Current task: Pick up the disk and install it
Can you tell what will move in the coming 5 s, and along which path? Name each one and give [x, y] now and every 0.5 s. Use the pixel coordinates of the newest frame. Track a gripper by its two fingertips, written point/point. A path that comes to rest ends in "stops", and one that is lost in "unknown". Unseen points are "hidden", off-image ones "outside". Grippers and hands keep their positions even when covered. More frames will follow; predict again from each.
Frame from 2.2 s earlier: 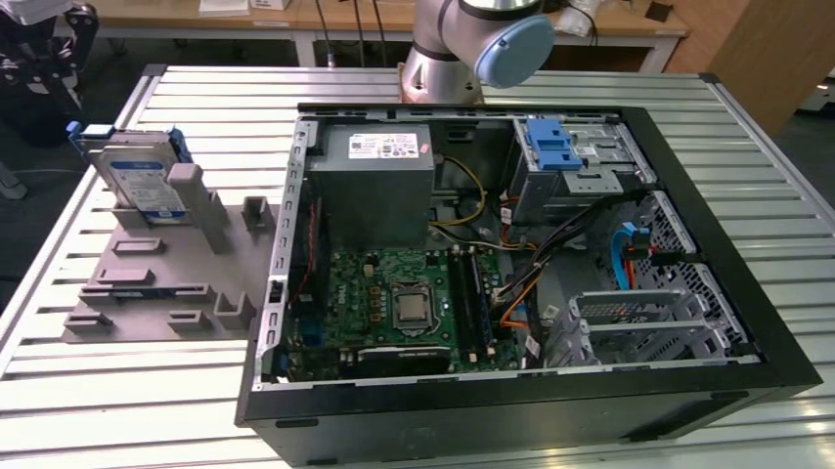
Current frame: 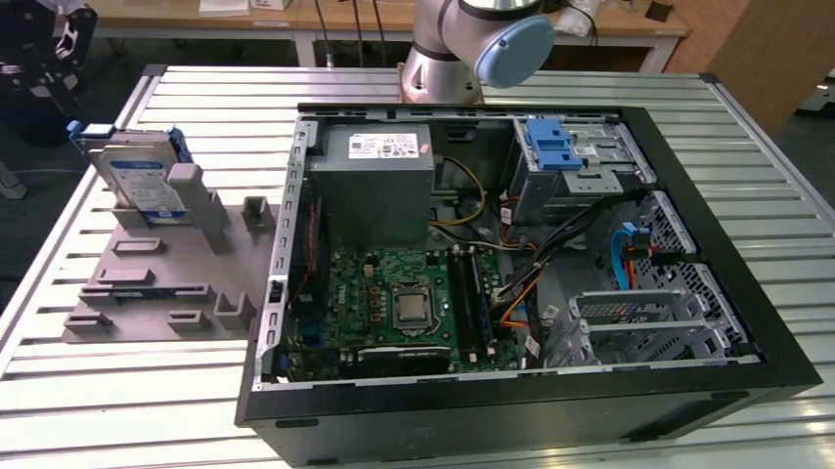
gripper: [70, 108]/[70, 108] [70, 109]/[69, 109] [70, 110]/[69, 110] [69, 111]/[69, 111] [69, 112]/[68, 112] [71, 113]/[70, 113] [73, 112]/[73, 113] [80, 109]/[68, 119] [89, 105]/[62, 130] [95, 108]/[66, 137] [96, 112]/[71, 141]

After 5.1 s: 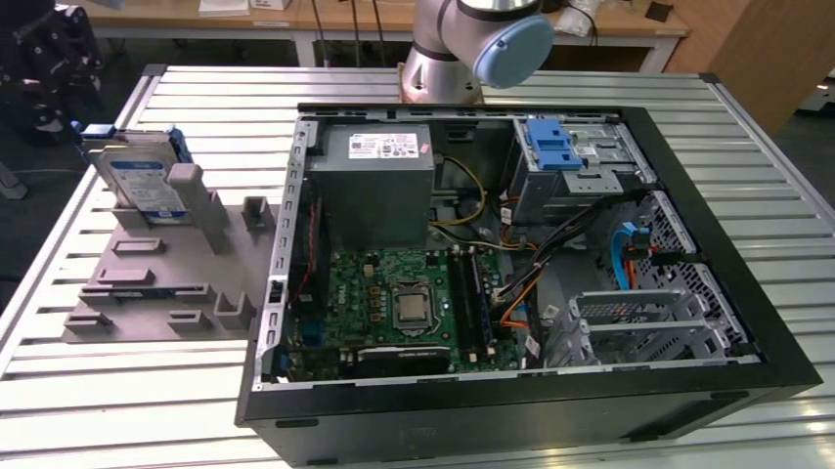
gripper: [97, 112]/[72, 141] [97, 113]/[72, 141] [98, 112]/[73, 140] [102, 114]/[78, 142] [103, 118]/[82, 146] [107, 124]/[86, 152] [111, 130]/[90, 158] [111, 132]/[92, 160] [111, 136]/[95, 160] [114, 141]/[98, 164] [116, 143]/[100, 167]

